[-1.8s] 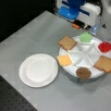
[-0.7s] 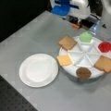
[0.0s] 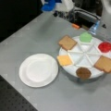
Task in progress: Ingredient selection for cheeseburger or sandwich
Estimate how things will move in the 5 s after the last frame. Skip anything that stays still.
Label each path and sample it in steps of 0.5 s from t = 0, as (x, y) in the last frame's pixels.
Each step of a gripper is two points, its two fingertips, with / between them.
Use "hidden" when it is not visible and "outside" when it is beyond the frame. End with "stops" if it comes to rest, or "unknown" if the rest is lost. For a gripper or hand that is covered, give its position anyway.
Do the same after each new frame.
robot gripper: (55, 16)/(67, 19) (55, 18)/(67, 19) (58, 27)/(66, 24) (59, 30)/(66, 27) (59, 34)/(65, 30) (59, 37)/(65, 32) (59, 40)/(66, 35) (59, 40)/(66, 36) (60, 40)/(67, 36) (60, 41)/(67, 37) (61, 40)/(66, 38)

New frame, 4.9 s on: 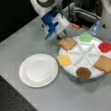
bread slice: (67, 43) (67, 42) (66, 42) (63, 41) (57, 40) (49, 43) (44, 51) (37, 59) (34, 62) (36, 65) (36, 67)
robot gripper: (61, 40)/(66, 38) (60, 39)/(65, 38) (60, 37)/(64, 37) (58, 35)/(61, 36) (52, 34)/(55, 35) (44, 37)/(47, 38) (39, 46)/(42, 47) (32, 54)/(35, 55) (29, 57)/(32, 58) (30, 59)/(33, 60) (30, 61)/(33, 61)

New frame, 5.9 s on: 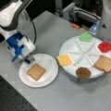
robot gripper: (29, 63)/(33, 61) (29, 56)/(34, 55) (29, 50)/(34, 49) (31, 42)/(38, 42) (45, 32)/(56, 34) (60, 29)/(75, 32) (69, 32)/(84, 38) (73, 36)/(89, 43) (75, 40)/(91, 47) (77, 44)/(93, 51) (78, 46)/(93, 53)

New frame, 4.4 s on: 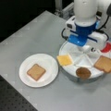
red tomato slice: (105, 47) (105, 47) (105, 47) (105, 47) (104, 46) (103, 45) hidden hidden hidden hidden hidden
bread slice: (105, 64) (105, 64) (105, 64) (105, 64) (105, 63) (106, 62) (105, 54) (104, 46) (103, 45) stops
brown burger patty: (83, 73) (83, 73) (83, 73) (83, 73) (85, 73) (87, 73) (96, 69) (105, 65) (106, 64) stops
yellow cheese slice: (65, 60) (65, 60) (65, 60) (65, 60) (65, 61) (66, 63) (75, 67) (83, 72) (84, 72) stops
robot gripper: (77, 43)/(93, 51) (78, 45)/(94, 53) (77, 50)/(92, 57) (78, 50)/(93, 57) (78, 51)/(91, 58) (79, 53)/(91, 57) (80, 54)/(90, 54) (80, 55)/(90, 51) (80, 56)/(90, 51) (78, 55)/(92, 49) (74, 48)/(90, 45)

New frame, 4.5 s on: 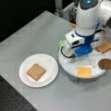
robot gripper: (78, 55)/(92, 49) (74, 48)/(90, 45) (70, 41)/(87, 41) (66, 34)/(84, 37) (57, 32)/(72, 36) (51, 32)/(63, 37) (51, 34)/(61, 38) (54, 36)/(63, 37) (57, 38)/(65, 37) (58, 40)/(65, 38) (59, 41)/(66, 38)

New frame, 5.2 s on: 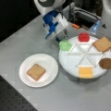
green lettuce leaf: (65, 45) (65, 45) (65, 45) (65, 45) (65, 45) (65, 45) (64, 44) (58, 41) (45, 42) (34, 49) (30, 58)
robot gripper: (60, 42)/(66, 38) (60, 43)/(67, 39) (60, 43)/(67, 40) (60, 43)/(66, 41) (59, 44)/(64, 43) (59, 43)/(62, 44) (58, 42)/(61, 43) (52, 38)/(55, 40) (40, 39)/(43, 40) (27, 46)/(30, 48) (23, 56)/(27, 58)

